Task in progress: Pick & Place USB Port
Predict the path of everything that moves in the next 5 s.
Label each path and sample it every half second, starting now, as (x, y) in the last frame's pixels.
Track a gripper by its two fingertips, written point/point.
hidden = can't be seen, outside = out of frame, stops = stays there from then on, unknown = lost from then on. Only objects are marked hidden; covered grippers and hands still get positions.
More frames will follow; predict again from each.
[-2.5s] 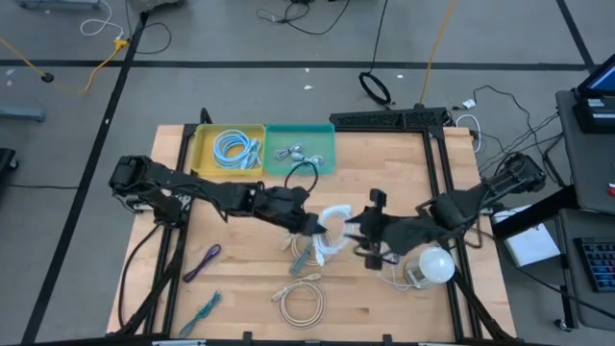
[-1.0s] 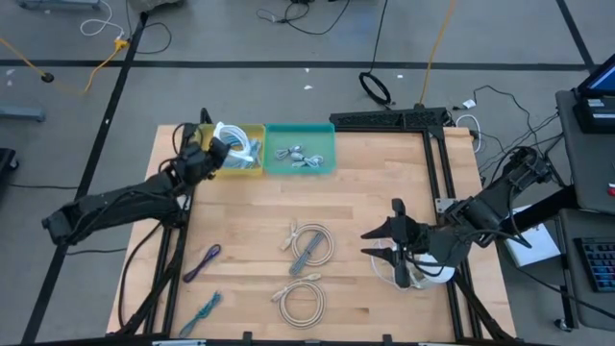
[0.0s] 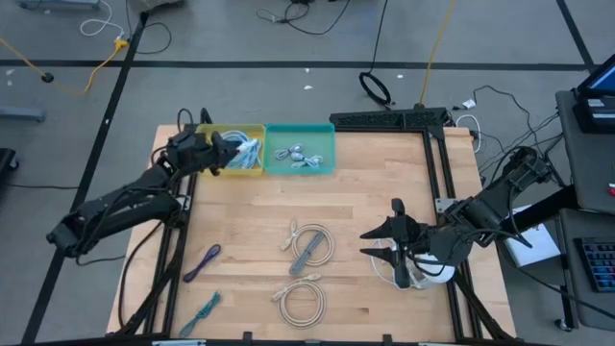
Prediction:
grey bundled cable: (307, 253) (307, 253) (307, 253) (307, 253) (307, 253) hidden hidden hidden (311, 246) (311, 225) (307, 211)
robot's left gripper: (240, 150)/(242, 143) (243, 150)/(243, 150) (257, 210)/(257, 210) (297, 276)/(297, 276) (307, 265)/(308, 266) (301, 250)/(307, 260) (303, 247)/(309, 256) (302, 251)/(308, 258) (307, 253)/(307, 253) (295, 200)/(295, 200) (305, 219)/(305, 219)
robot's right gripper: (360, 250)/(360, 238) (360, 250)/(360, 238) (360, 244)/(361, 232) (359, 241)/(360, 230) (360, 249)/(361, 238) (361, 251)/(362, 241) (362, 253)/(362, 243) (362, 253)/(362, 243) (361, 253)/(362, 243) (343, 248)/(343, 237) (339, 210)/(334, 206)

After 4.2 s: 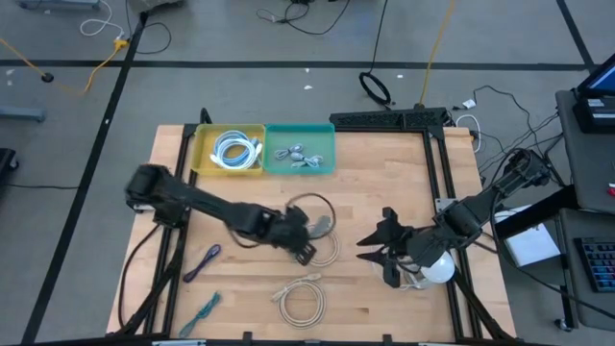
grey bundled cable: (313, 233) (310, 219) (316, 218) (329, 214) (324, 211) (323, 217) (337, 224) (343, 227) (330, 203) (313, 174) (300, 152)
robot's left gripper: (307, 239)/(307, 239) (300, 205)/(300, 205) (315, 230)/(315, 230) (328, 219)/(328, 219) (323, 217)/(323, 217) (321, 224)/(321, 224) (337, 236)/(337, 236) (340, 230)/(340, 230) (294, 229)/(295, 231) (274, 225)/(275, 226) (257, 218)/(257, 219)
robot's right gripper: (357, 256)/(357, 246) (337, 229)/(334, 223) (337, 211)/(332, 205) (338, 215)/(332, 208) (339, 222)/(332, 214) (337, 224)/(331, 217) (336, 223)/(330, 215) (334, 223)/(333, 223) (330, 175)/(330, 175) (306, 138)/(306, 137) (304, 146)/(305, 144)

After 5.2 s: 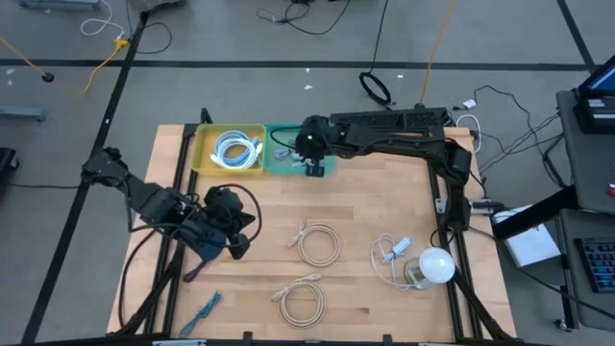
beige coiled cable: (316, 244) (316, 244) (316, 244) (316, 244) (316, 244) (316, 244) (305, 251) stops
robot's right gripper: (304, 146)/(304, 145) (302, 146)/(304, 138) (299, 165)/(301, 156) (332, 222)/(332, 212) (331, 233)/(333, 225) (333, 233)/(336, 226) (330, 246)/(332, 241) (330, 240)/(330, 239) (303, 231)/(305, 220) (310, 248)/(313, 231) (314, 249)/(318, 234)

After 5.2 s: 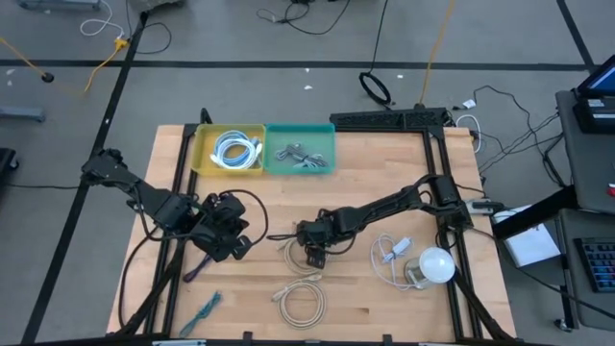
beige coiled cable: (303, 254) (303, 221) (304, 187) (314, 178) (317, 158) (314, 158) (311, 159) (309, 155) (312, 154) (310, 155) (274, 143)
robot's left gripper: (249, 224)/(250, 225) (249, 223)/(250, 224) (253, 204)/(254, 204) (269, 183)/(269, 183) (280, 172)/(281, 174) (306, 158)/(306, 164) (293, 153)/(295, 160) (291, 152)/(293, 158) (302, 158)/(304, 163) (301, 155)/(306, 159) (287, 147)/(288, 147)
robot's right gripper: (323, 245)/(327, 231) (331, 227)/(332, 226) (320, 177)/(320, 177) (336, 163)/(336, 163) (338, 145)/(338, 145) (323, 144)/(323, 144) (325, 144)/(325, 144) (324, 141)/(324, 141) (325, 140)/(325, 139) (323, 142)/(323, 142) (309, 152)/(313, 147)

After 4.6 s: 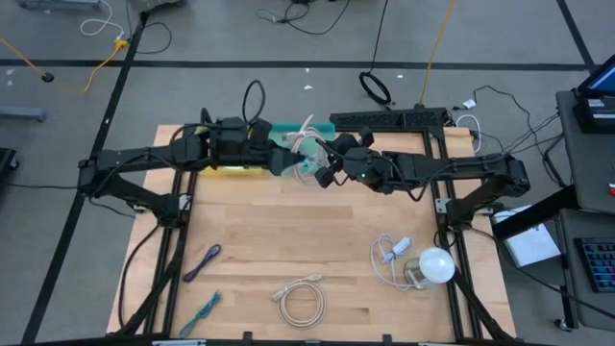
beige coiled cable: (309, 155) (265, 140) (240, 141) (234, 146) stops
robot's left gripper: (300, 153)/(305, 157) (271, 141)/(272, 141) (235, 142)/(236, 142) (229, 145)/(230, 145) (224, 154)/(228, 149) (206, 158)/(215, 154) (222, 172)/(222, 172) (224, 211)/(225, 211) (252, 265)/(252, 265) (200, 279)/(202, 281) (180, 276)/(193, 283)
robot's right gripper: (323, 142)/(323, 142) (308, 158)/(313, 151) (309, 163)/(314, 155) (309, 166)/(314, 158) (309, 166)/(314, 158) (308, 163)/(313, 156) (310, 167)/(315, 160) (314, 188)/(317, 181) (338, 198)/(339, 191) (347, 204)/(348, 197) (350, 216)/(350, 209)

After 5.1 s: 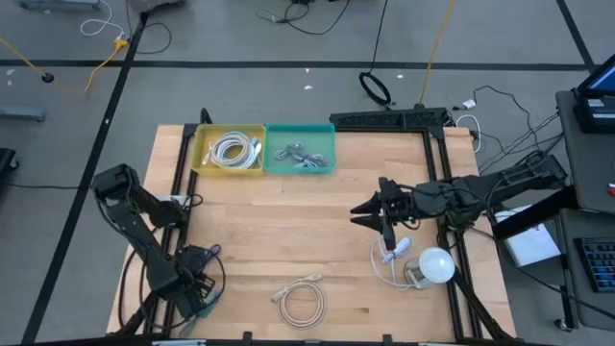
purple bundled cable: (202, 263) (239, 225) (277, 186) (311, 194) (322, 211) (312, 210) (322, 216) (328, 211) (320, 161) hidden hidden
robot's left gripper: (178, 270)/(191, 277) (204, 274)/(205, 274) (276, 199)/(276, 200) (323, 221)/(323, 222) (326, 223)/(327, 224) (322, 238)/(322, 238) (335, 234)/(335, 234) (329, 242)/(330, 245) (288, 252)/(292, 257) (271, 246)/(276, 252) (269, 243)/(274, 249)
robot's right gripper: (351, 219)/(351, 212) (353, 228)/(353, 221) (340, 211)/(337, 206) (334, 217)/(330, 214) (335, 230)/(330, 225) (331, 225)/(323, 215) (329, 220)/(323, 212) (324, 209)/(324, 209) (322, 134)/(322, 134) (310, 147)/(310, 147) (313, 144)/(314, 142)

